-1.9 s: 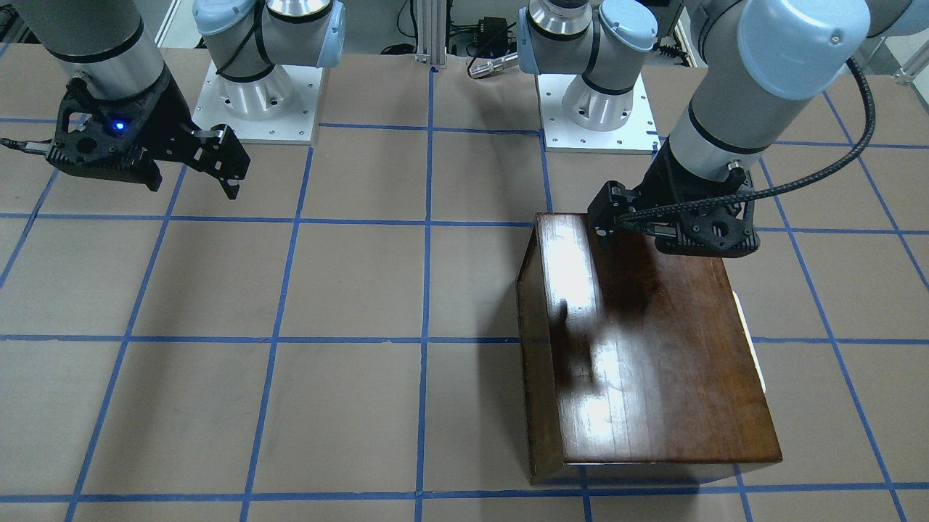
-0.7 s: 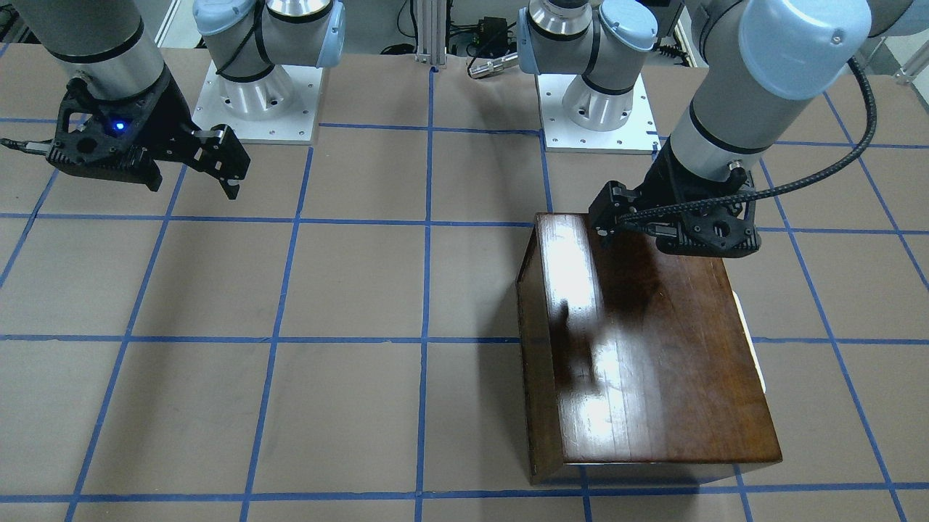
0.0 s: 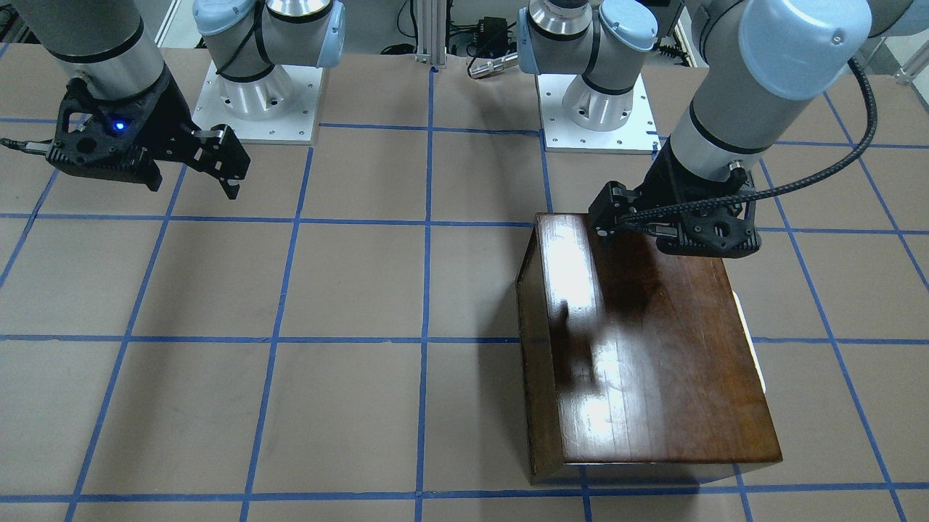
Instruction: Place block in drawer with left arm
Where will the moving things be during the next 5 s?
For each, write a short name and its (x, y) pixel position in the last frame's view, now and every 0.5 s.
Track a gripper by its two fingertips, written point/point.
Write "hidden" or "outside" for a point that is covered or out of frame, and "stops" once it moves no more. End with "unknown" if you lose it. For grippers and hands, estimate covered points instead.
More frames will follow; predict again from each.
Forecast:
robot's left gripper: (671, 247)/(603, 243) (680, 247)/(612, 245) (692, 250)/(626, 249) (773, 269)/(709, 269) (846, 304)/(787, 301) (848, 343)/(794, 336) (819, 361)/(770, 350) (794, 363)/(749, 348) (787, 365)/(743, 349) stops

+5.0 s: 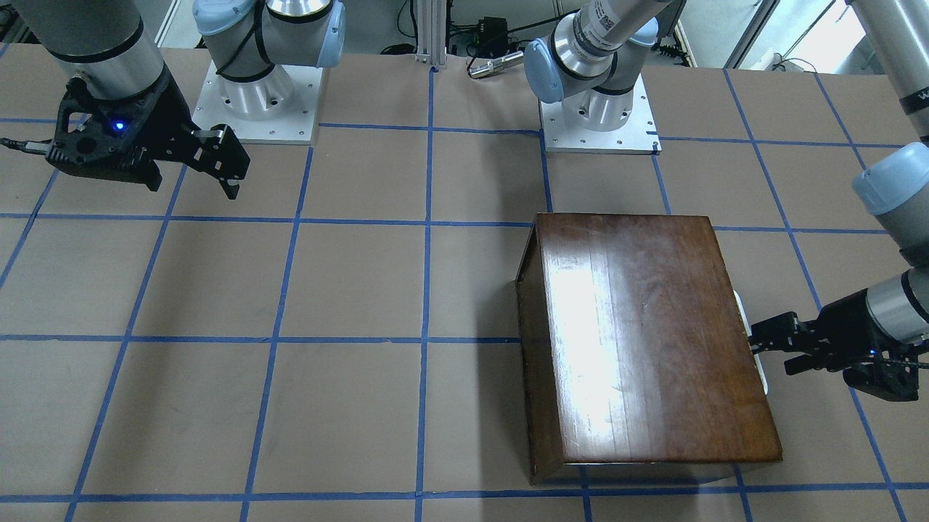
wooden drawer with white handle: (652, 348) (654, 348) (657, 348) (666, 348) (678, 347) (688, 347) (698, 348) (706, 348) (712, 348) stops
robot's left gripper: (782, 368)/(739, 353) (785, 370)/(741, 354) (791, 373)/(746, 355) (801, 375)/(754, 356) (813, 374)/(768, 355) (825, 377)/(778, 358) (839, 380)/(791, 361) (846, 381)/(797, 361) (853, 383)/(804, 363) stops

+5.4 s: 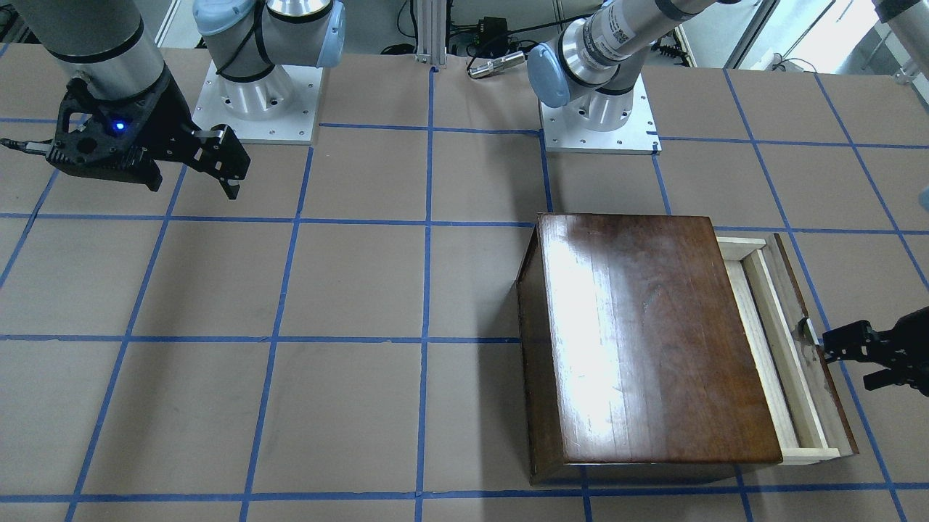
robot's left gripper: (865, 383)/(815, 363) (872, 384)/(822, 364) (876, 385)/(825, 364) (886, 390)/(834, 368) (889, 391)/(836, 368) (904, 394)/(848, 371) outside/(894, 370) outside outside outside outside

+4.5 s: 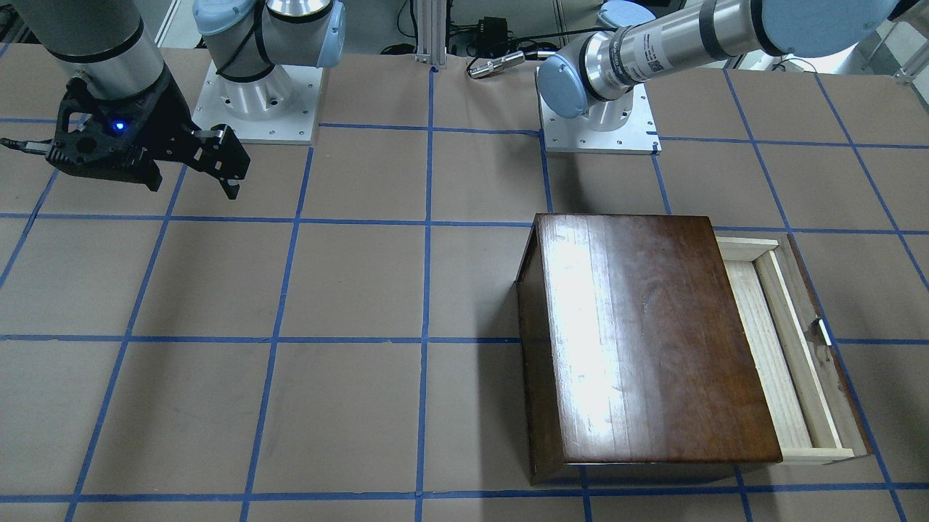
robot's left gripper: outside outside outside outside outside outside outside outside outside outside/(903, 348) (860, 367)/(827, 374)

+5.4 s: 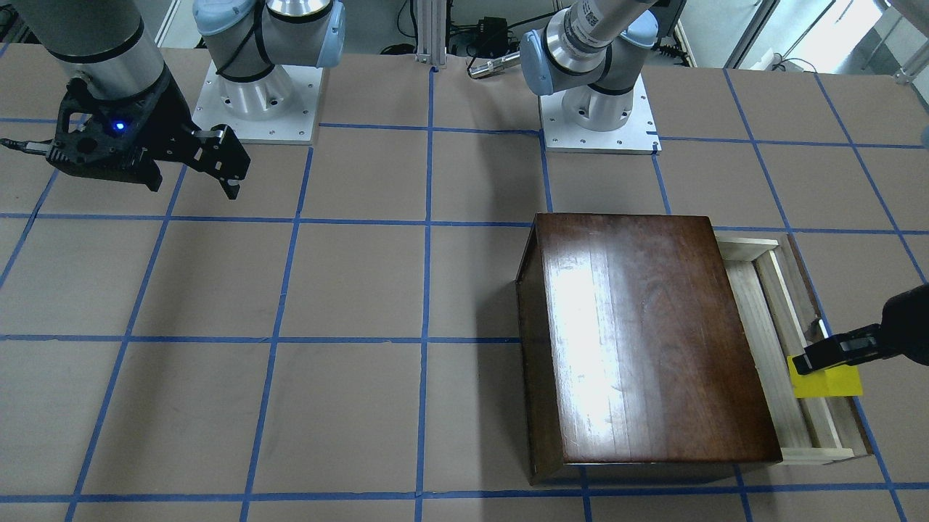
yellow block: (824, 376) (798, 365) (788, 362) (779, 361) stops
robot's left gripper: (831, 360)/(798, 367) (803, 347)/(772, 352) (786, 350)/(756, 354) (787, 347)/(746, 353) (811, 344)/(759, 351) (844, 340)/(785, 348) (841, 336)/(773, 342) (778, 320)/(708, 330) (697, 296)/(625, 299) (671, 251)/(604, 253) (670, 231)/(604, 233)

